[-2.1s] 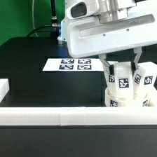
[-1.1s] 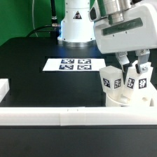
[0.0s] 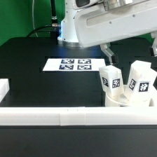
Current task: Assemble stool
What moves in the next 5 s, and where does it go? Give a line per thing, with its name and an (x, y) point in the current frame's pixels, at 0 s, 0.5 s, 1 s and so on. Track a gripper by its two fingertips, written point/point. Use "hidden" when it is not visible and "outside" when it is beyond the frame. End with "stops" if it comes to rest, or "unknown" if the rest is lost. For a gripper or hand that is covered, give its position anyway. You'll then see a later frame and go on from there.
white stool leg: (140, 85) (140, 85) (140, 85) (140, 85) (140, 85) (140, 86) (140, 86) (140, 86) (140, 87) (141, 88) (147, 88)
white stool leg: (112, 82) (112, 82) (112, 82) (112, 82) (112, 82) (112, 82) (112, 82) (112, 82) (112, 84) (113, 84) (117, 90)
white stool leg: (138, 77) (138, 77) (138, 77) (138, 77) (138, 77) (138, 77) (138, 77) (138, 77) (138, 78) (138, 78) (127, 78)
gripper: (118, 63)/(150, 57) (118, 66)/(150, 58) (131, 68)/(154, 59) (136, 71)/(146, 62) (147, 76)/(141, 67) (152, 78)/(136, 70) (148, 77)/(138, 69) (146, 82)/(137, 73) (143, 80)/(139, 75) (141, 80)/(142, 75) (146, 79)/(156, 76)

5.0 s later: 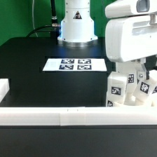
white stool leg: (147, 88) (147, 88) (144, 87) (143, 86) stops
white stool leg: (117, 90) (121, 90) (124, 90) (123, 90) (121, 90) stops
white stool leg: (127, 78) (124, 78) (121, 78) (121, 77) (123, 77) stops
gripper: (146, 79)/(156, 76) (143, 79)/outside (137, 76)/(154, 74) (137, 75)/(151, 75) (139, 74)/(149, 75) (133, 63)/(156, 62) (130, 63)/outside (129, 63)/outside (131, 64)/outside (132, 67)/(150, 61) (152, 76)/(151, 67)

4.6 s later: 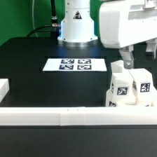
white stool leg: (143, 86) (143, 86) (143, 86) (142, 87) (142, 87) (142, 87) (144, 87) (145, 87) (146, 87) (147, 87) (148, 87)
white stool leg: (122, 90) (122, 90) (122, 90) (120, 90) (118, 89) (118, 89) (117, 89) (118, 89) (119, 89) (119, 88) (120, 87)
white stool leg: (123, 77) (123, 77) (123, 77) (124, 77) (126, 77) (126, 77) (126, 77) (126, 77) (126, 77) (127, 77) (126, 76)
gripper: (132, 67)/(148, 61) (154, 77)/(151, 68) (154, 82)/(140, 72) (148, 80)/(141, 75) (145, 80)/(143, 75) (140, 79)/(148, 76) (138, 78)/(151, 77) (140, 76)/outside (141, 75)/(156, 79) (147, 75)/(156, 79) (151, 74)/(156, 79)

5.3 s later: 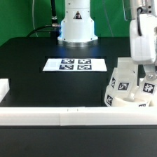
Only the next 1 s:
white stool leg: (148, 87) (145, 87) (145, 86)
white stool leg: (121, 85) (119, 86) (117, 87)
white stool leg: (127, 75) (126, 76) (124, 76)
gripper: (154, 75)/(153, 79) (156, 75)/(152, 79) outside/(155, 55)

